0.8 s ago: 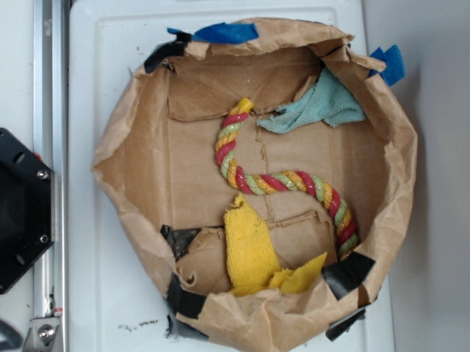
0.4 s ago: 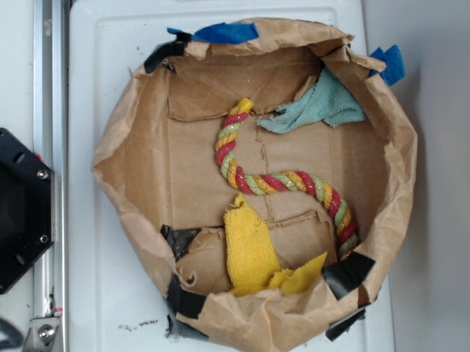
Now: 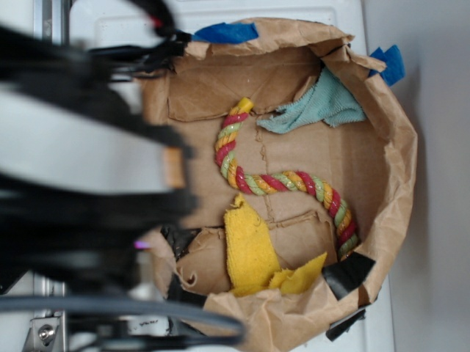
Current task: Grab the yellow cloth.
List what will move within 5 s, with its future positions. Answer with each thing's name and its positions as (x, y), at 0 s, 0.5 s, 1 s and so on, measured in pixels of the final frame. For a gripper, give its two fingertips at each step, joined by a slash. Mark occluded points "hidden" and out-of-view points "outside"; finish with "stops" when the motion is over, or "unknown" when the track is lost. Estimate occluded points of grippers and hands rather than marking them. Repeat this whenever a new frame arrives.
yellow cloth: (262, 261) (262, 261) (262, 261) (262, 263) (260, 270) (258, 276) (257, 278) (258, 277) (261, 274) (265, 265) (292, 235)
robot's right gripper: (142, 143)/(142, 261) (312, 154)/(268, 243) (315, 155)/(252, 213) (305, 168)/(252, 214) (275, 242)/(216, 276) (287, 261)/(229, 295) (278, 271)/(219, 301) (280, 276)/(243, 295) (266, 278)/(249, 288) (251, 274)/(235, 284) (320, 196)/(307, 210)

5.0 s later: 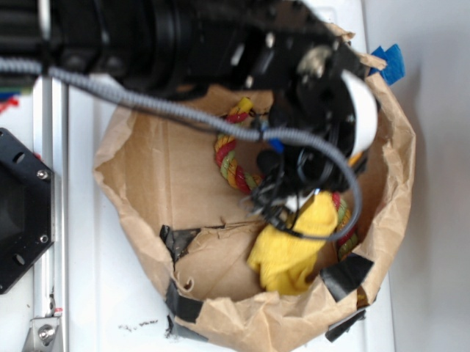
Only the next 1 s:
yellow cloth: (292, 235) (301, 212) (281, 179)
robot's right gripper: (320, 196)/(307, 210) (335, 173)/(323, 188) (295, 137)/(287, 158)

